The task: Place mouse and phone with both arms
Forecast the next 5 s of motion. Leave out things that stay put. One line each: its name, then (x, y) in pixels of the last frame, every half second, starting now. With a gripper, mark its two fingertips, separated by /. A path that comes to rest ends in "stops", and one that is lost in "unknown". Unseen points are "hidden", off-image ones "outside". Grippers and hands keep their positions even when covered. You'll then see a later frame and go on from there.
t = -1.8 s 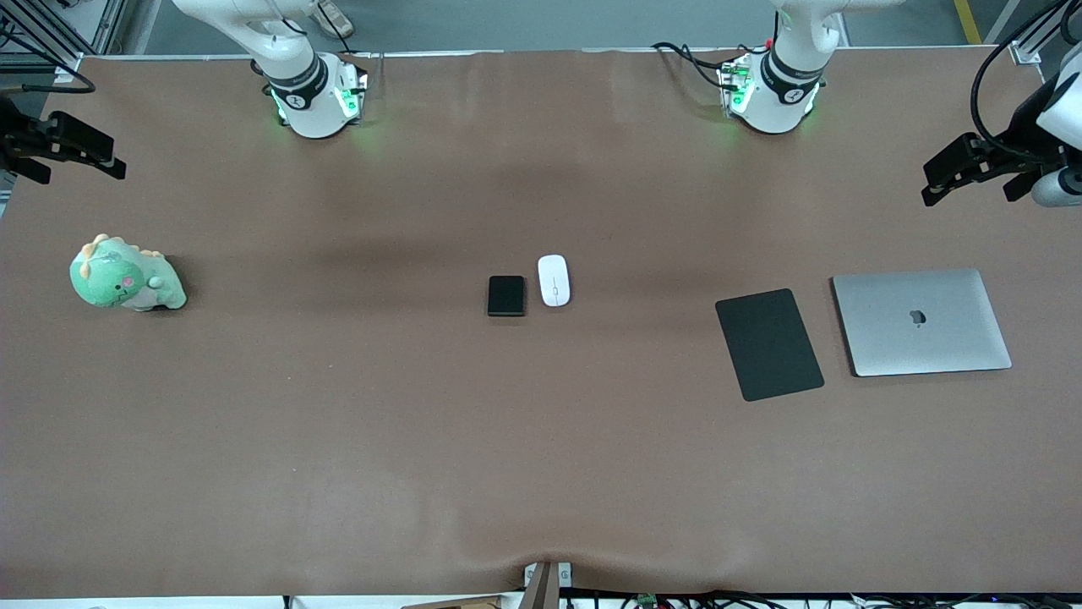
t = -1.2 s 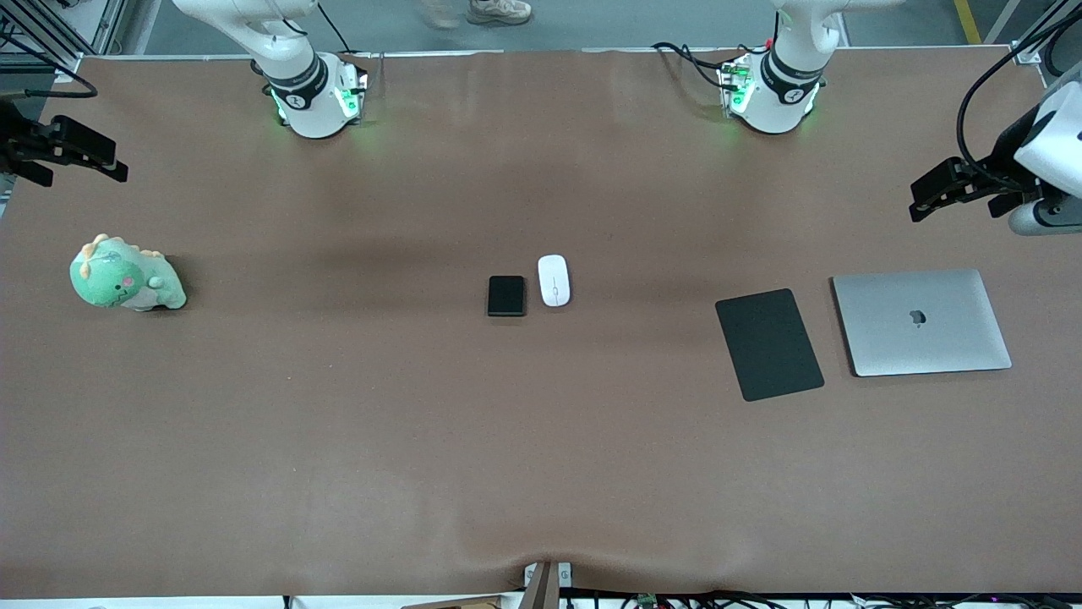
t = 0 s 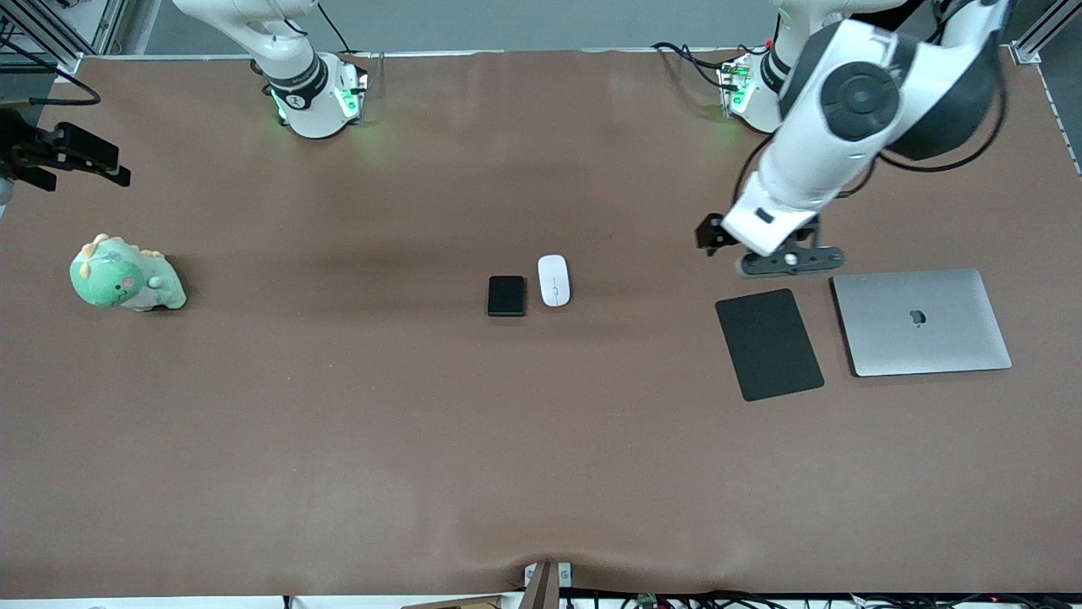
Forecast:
white computer mouse: (553, 279) (553, 279) (553, 279) hidden hidden hidden hidden hidden hidden hidden (769, 336)
robot's left gripper: (712, 251)/(769, 246) (605, 256)/(655, 249) (552, 272)/(598, 264) (524, 283)/(567, 276) (531, 288)/(573, 281) (534, 284)/(569, 279) (539, 286)/(566, 282) (582, 307)/(612, 301) (674, 333)/(707, 328) (742, 340)/(774, 335) (764, 346)/(794, 340)
robot's right gripper: (57, 184)/(126, 179) (58, 184)/(126, 179) (58, 184)/(127, 179) (60, 185)/(129, 180) (60, 185)/(129, 180) (60, 185)/(129, 180) (62, 185)/(130, 180) (63, 186)/(132, 181) (89, 206)/(154, 201) (142, 230)/(204, 221) (220, 265)/(278, 252)

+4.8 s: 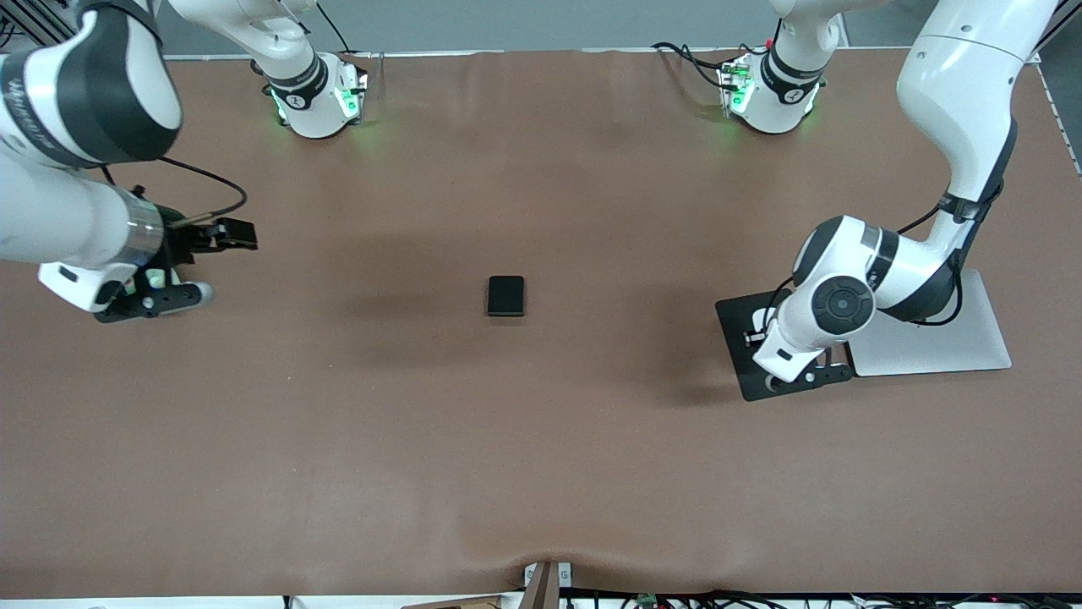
small black phone: (506, 294) (506, 294) (506, 294) (506, 294) (506, 294) (506, 294) (506, 294) (506, 295) (505, 297) (480, 301) (415, 304)
robot's left gripper: (757, 342)/(788, 337) (758, 347)/(787, 341) (753, 347)/(781, 341) (756, 351)/(783, 346) (751, 354)/(790, 347) (773, 367)/(821, 358) (809, 358)/(864, 345) (837, 322)/(898, 305) (864, 297)/(931, 286) (904, 276)/(977, 272) (922, 226)/(997, 227)
robot's right gripper: (194, 256)/(252, 242) (269, 272)/(325, 264) (347, 279)/(398, 277) (410, 288)/(458, 287) (464, 299)/(509, 299) (477, 300)/(520, 301) (485, 296)/(527, 297) (487, 295)/(529, 297) (492, 295)/(526, 298) (467, 291)/(502, 299) (398, 293)/(433, 303)

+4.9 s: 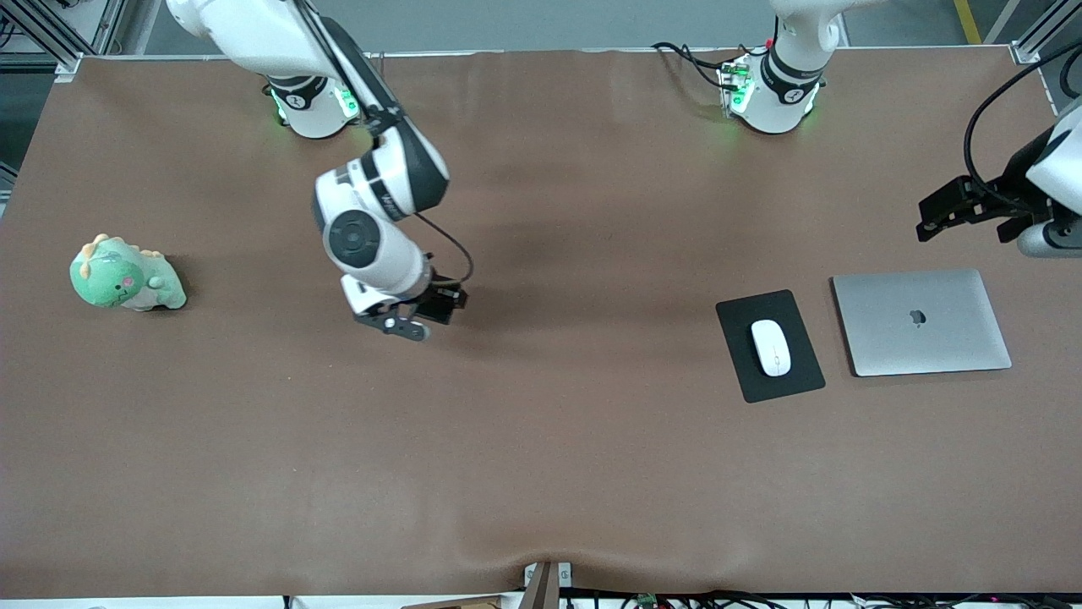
small black phone: (436, 304) (350, 301) (281, 298) (265, 294) stops
robot's left gripper: (922, 237)/(997, 237) (912, 191)/(988, 192) (918, 176)/(993, 177) (898, 179)/(972, 180) (894, 186)/(967, 187) (894, 186)/(967, 188) (889, 192)/(962, 194) (891, 192)/(964, 194) (892, 192)/(965, 193) (892, 192)/(965, 193) (901, 193)/(974, 193)
robot's right gripper: (422, 291)/(457, 302) (338, 293)/(373, 299) (267, 293)/(301, 296) (245, 291)/(280, 292) (241, 291)/(274, 292) (241, 290)/(280, 291) (216, 285)/(258, 282) (177, 267)/(226, 261) (130, 247)/(184, 234) (77, 216)/(137, 198) (61, 182)/(127, 162)

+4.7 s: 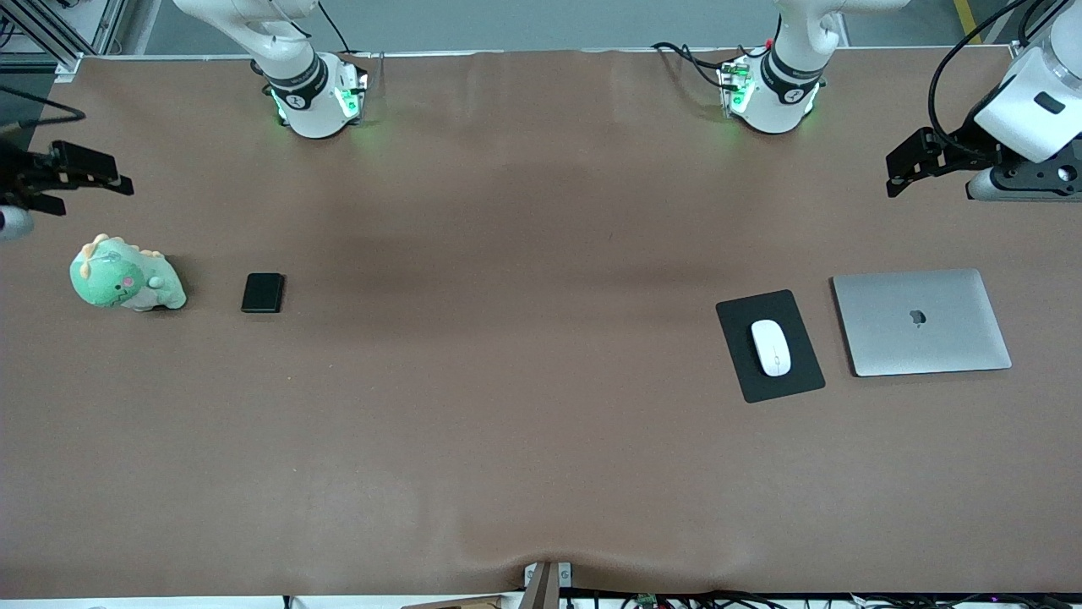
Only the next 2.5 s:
robot's left gripper: (892, 192)/(965, 193) (903, 193)/(977, 193) (906, 191)/(979, 191) (911, 188)/(985, 188) (910, 190)/(985, 190) (928, 193)/(1003, 191)
robot's right gripper: (67, 207)/(130, 188) (69, 178)/(135, 160) (76, 170)/(142, 156) (71, 169)/(138, 156) stops

